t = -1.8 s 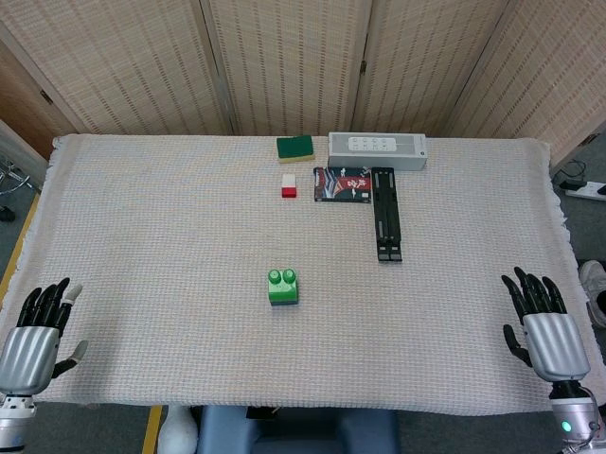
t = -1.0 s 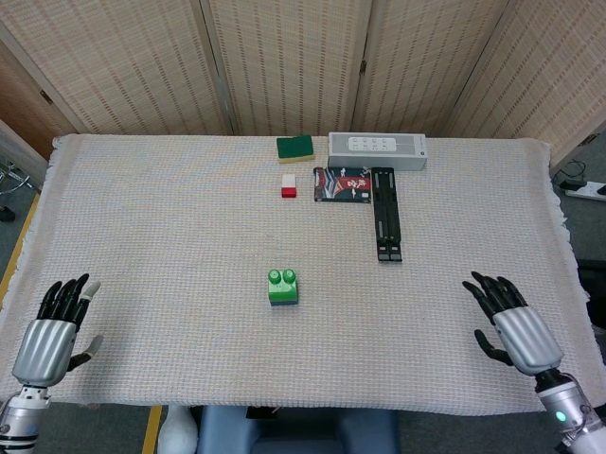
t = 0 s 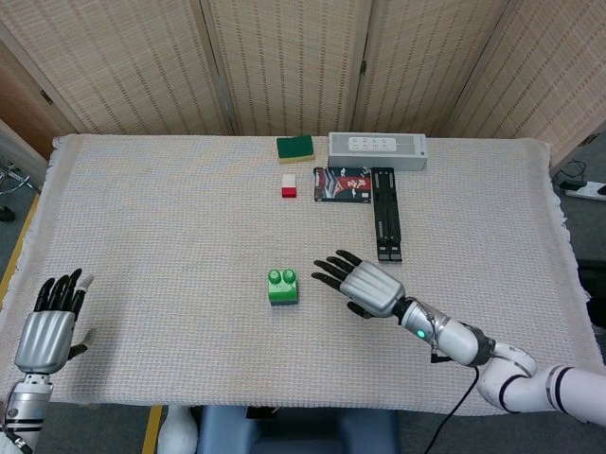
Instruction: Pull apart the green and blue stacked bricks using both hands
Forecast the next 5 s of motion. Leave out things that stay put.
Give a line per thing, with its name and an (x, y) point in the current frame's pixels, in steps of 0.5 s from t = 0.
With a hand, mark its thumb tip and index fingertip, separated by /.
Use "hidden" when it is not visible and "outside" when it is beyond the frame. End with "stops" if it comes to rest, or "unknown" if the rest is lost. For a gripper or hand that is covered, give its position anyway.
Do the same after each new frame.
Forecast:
left robot hand: (94, 330)/(92, 276) (87, 332)/(81, 271) (82, 333)/(73, 268) (83, 332)/(73, 268) (84, 334)/(74, 269) (83, 333)/(73, 267) (83, 330)/(74, 265) (84, 329)/(75, 264) (85, 328)/(75, 264) (86, 329)/(76, 264) (98, 332)/(91, 266)
right robot hand: (348, 304)/(312, 275) (323, 295)/(286, 266) (300, 290)/(263, 261) (292, 298)/(255, 268) (294, 297)/(258, 269) (294, 297)/(257, 271) (294, 299)/(258, 276) (295, 299)/(264, 277) (295, 299)/(266, 277) (292, 296)/(264, 274) (288, 292)/(259, 270)

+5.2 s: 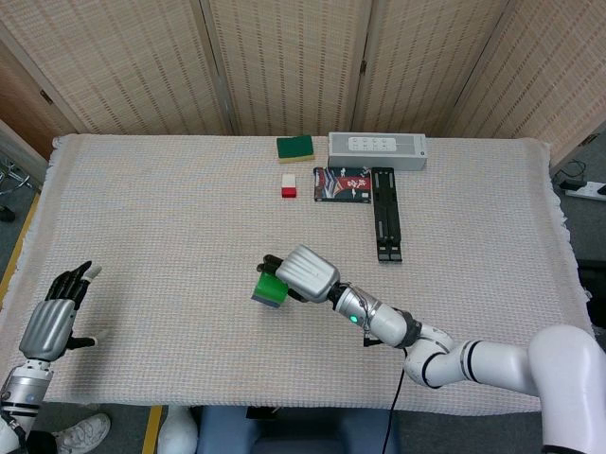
green toy brick: (273, 285) (261, 302) (253, 313) (250, 321) (246, 322) (244, 323) (244, 322) (244, 317) (243, 316) (242, 313) (243, 308)
blue toy brick: (270, 294) (257, 312) (249, 323) (245, 330) (241, 331) (239, 333) (237, 334) (237, 328) (234, 324) (232, 319) (229, 312)
left robot hand: (106, 333)/(100, 267) (162, 346)/(172, 282) (200, 366)/(226, 310) (219, 350)/(239, 294) (222, 353)/(241, 301) (223, 350)/(238, 302) (227, 348)/(237, 301) (228, 341)/(236, 296) (227, 335)/(232, 293) (225, 332)/(230, 289) (223, 327)/(230, 284)
right robot hand: (287, 291)/(258, 269) (277, 308)/(243, 285) (271, 318)/(236, 294) (267, 325)/(232, 301) (263, 325)/(229, 301) (261, 326)/(228, 302) (261, 325)/(228, 301) (261, 322)/(228, 297) (259, 321)/(227, 296) (259, 318)/(226, 292) (260, 314)/(226, 288)

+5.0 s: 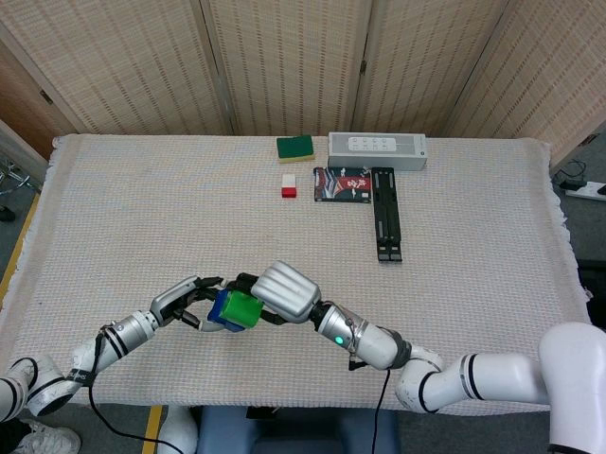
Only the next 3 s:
green toy brick: (243, 308) (246, 298) (309, 278) (360, 283) (367, 291) (368, 306) (368, 306)
blue toy brick: (229, 312) (223, 303) (205, 285) (179, 281) (169, 269) (202, 257) (199, 260)
left robot hand: (223, 327)/(230, 284) (217, 319)/(225, 279) (197, 303)/(204, 264) (168, 299)/(177, 263) (154, 293)/(159, 251) (153, 300)/(158, 237) (126, 317)/(132, 253)
right robot hand: (260, 314)/(226, 288) (263, 304)/(230, 277) (324, 288)/(296, 257) (373, 293)/(350, 263) (381, 297)/(359, 265) (396, 294)/(371, 250) (471, 289)/(463, 237)

